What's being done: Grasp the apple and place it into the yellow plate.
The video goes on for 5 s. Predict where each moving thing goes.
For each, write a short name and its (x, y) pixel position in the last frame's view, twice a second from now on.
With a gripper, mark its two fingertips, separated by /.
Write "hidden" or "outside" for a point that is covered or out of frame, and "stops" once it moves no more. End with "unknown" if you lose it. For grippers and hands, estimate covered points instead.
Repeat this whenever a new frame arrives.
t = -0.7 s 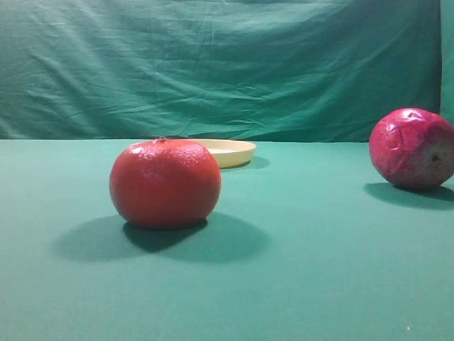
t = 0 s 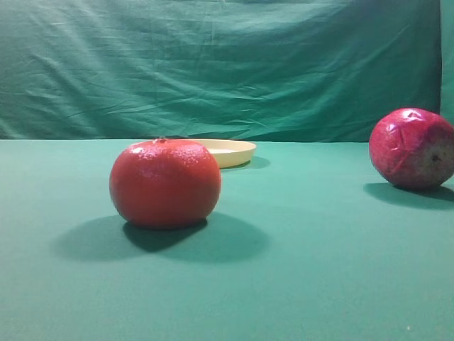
red apple: (413, 148) (413, 148) (413, 148) (413, 148) (413, 148) (413, 148) (413, 148) (413, 148) (409, 143) (335, 102) (233, 59)
black robot gripper: outside outside outside outside outside outside outside (394, 97)/(453, 98) (370, 142)/(449, 130) (301, 114)/(372, 102) (205, 60)/(265, 60)

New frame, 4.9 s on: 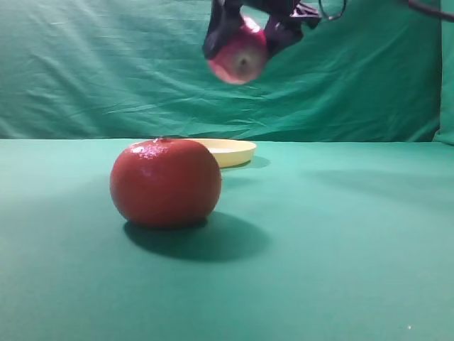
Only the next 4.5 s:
red apple: (237, 51) (211, 103) (189, 130) (181, 131) (206, 130) (215, 129) (210, 130) (194, 131) (201, 130) (193, 131)
black robot gripper: (209, 57)/(268, 55) (187, 79)/(247, 81) (175, 90)/(236, 94) outside outside outside outside outside outside outside

